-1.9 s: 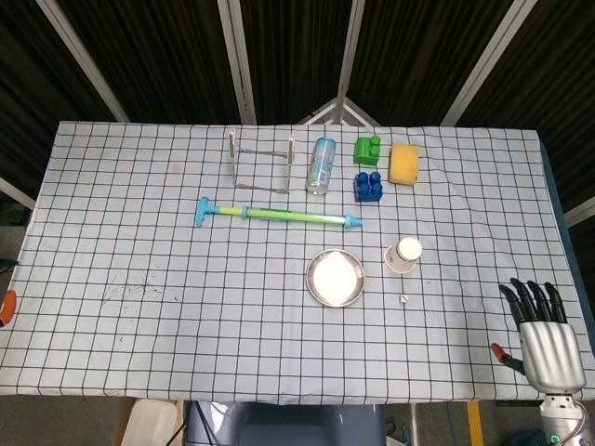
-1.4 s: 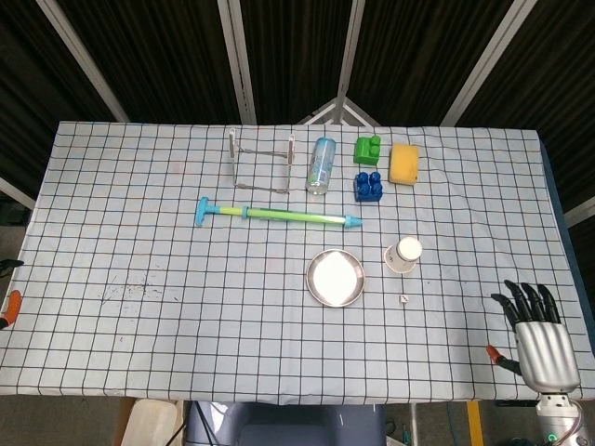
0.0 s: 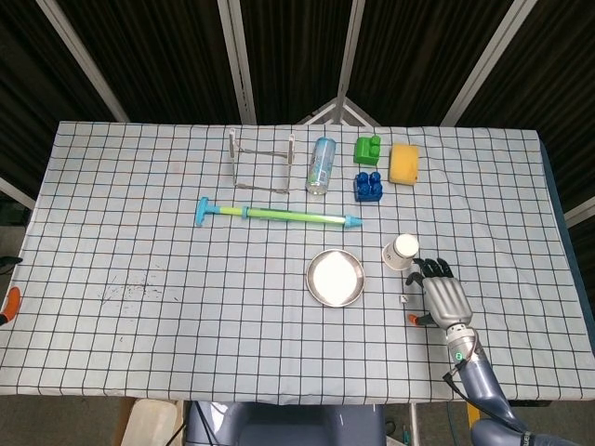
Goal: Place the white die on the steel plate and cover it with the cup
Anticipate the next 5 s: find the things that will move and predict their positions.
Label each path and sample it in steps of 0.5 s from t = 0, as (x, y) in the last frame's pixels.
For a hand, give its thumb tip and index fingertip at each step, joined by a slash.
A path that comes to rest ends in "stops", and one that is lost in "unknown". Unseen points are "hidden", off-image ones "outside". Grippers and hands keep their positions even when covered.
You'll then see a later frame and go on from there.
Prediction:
white die: (403, 299) (403, 299) (403, 299) (403, 299) (404, 298) (405, 297) (405, 295) (404, 280) (361, 271) (318, 281) (322, 278)
right robot hand: (409, 317)/(407, 283) (406, 314)/(405, 288) (404, 309)/(403, 290) (403, 304)/(403, 291) (404, 302)/(404, 292) (406, 302)/(406, 292) (405, 299)/(406, 290) (404, 286)/(406, 276) (363, 276)/(363, 266) (320, 286)/(318, 275) (323, 284)/(322, 273)

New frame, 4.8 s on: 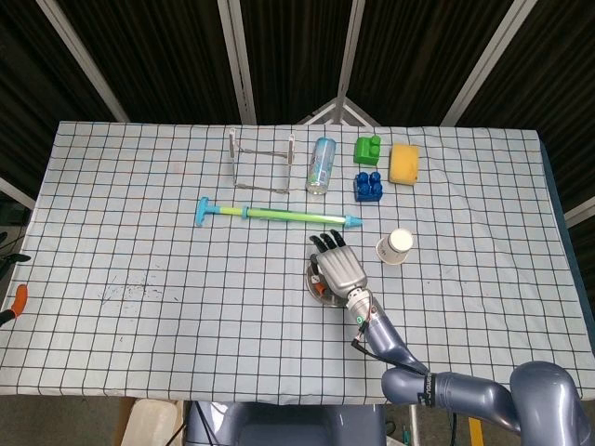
white die: (315, 280) (331, 277) (337, 277) stops
white paper cup: (394, 247) (394, 247) (394, 247) (394, 247) (394, 247) (394, 247) (397, 247) (398, 248) (401, 250) (408, 251) (410, 252)
right robot hand: (317, 284)/(315, 274) (332, 282)/(331, 272) (339, 282)/(337, 272) (345, 285)/(333, 277) (374, 255)/(372, 196) (382, 256)/(377, 212) (393, 250)/(388, 217) (397, 256)/(392, 225) (402, 256)/(398, 228) (411, 259)/(407, 230) (413, 260)/(409, 231)

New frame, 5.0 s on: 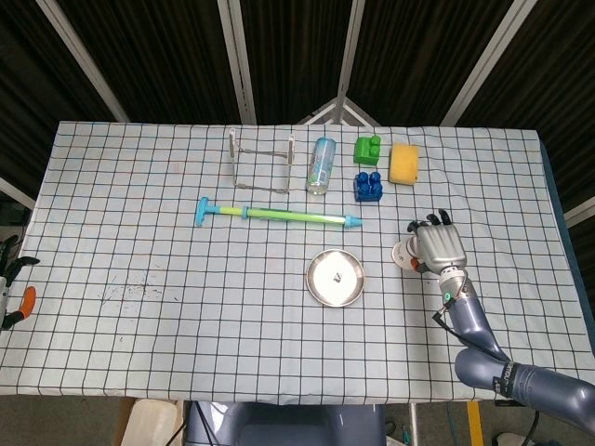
white paper cup: (410, 252) (403, 251) (359, 263) (336, 267) (340, 270) (338, 279) (334, 276) (330, 266) (340, 263) (339, 286) (325, 280)
right robot hand: (413, 260)/(409, 231) (407, 259)/(403, 236) (365, 272)/(356, 248) (342, 277)/(332, 253) (346, 279)/(335, 256) (343, 290)/(330, 266) (338, 287)/(325, 263) (333, 276)/(321, 254) (345, 273)/(334, 251) (342, 297)/(330, 276) (323, 291)/(311, 272)

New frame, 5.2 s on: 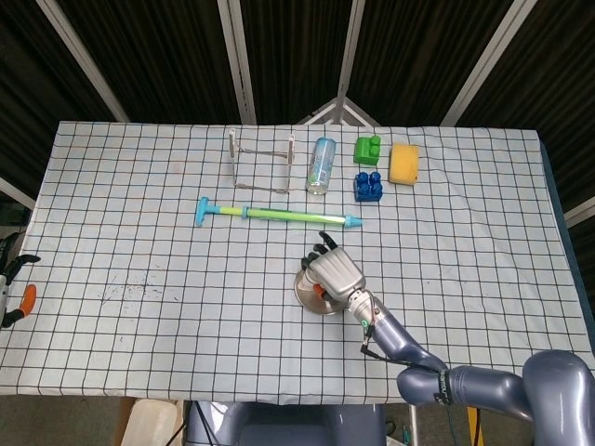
white paper cup: (319, 275) (332, 270) (331, 286) (323, 290) (317, 274) (322, 264) (357, 243) (399, 238) (409, 245) (416, 248) (416, 248)
right robot hand: (315, 286)/(304, 268) (333, 280)/(323, 260) (333, 297)/(321, 277) (324, 302)/(311, 282) (315, 285)/(303, 267) (324, 273)/(313, 255) (359, 254)/(351, 234) (402, 246)/(396, 227) (410, 253)/(405, 234) (420, 268)/(413, 214) (469, 314)/(475, 250)

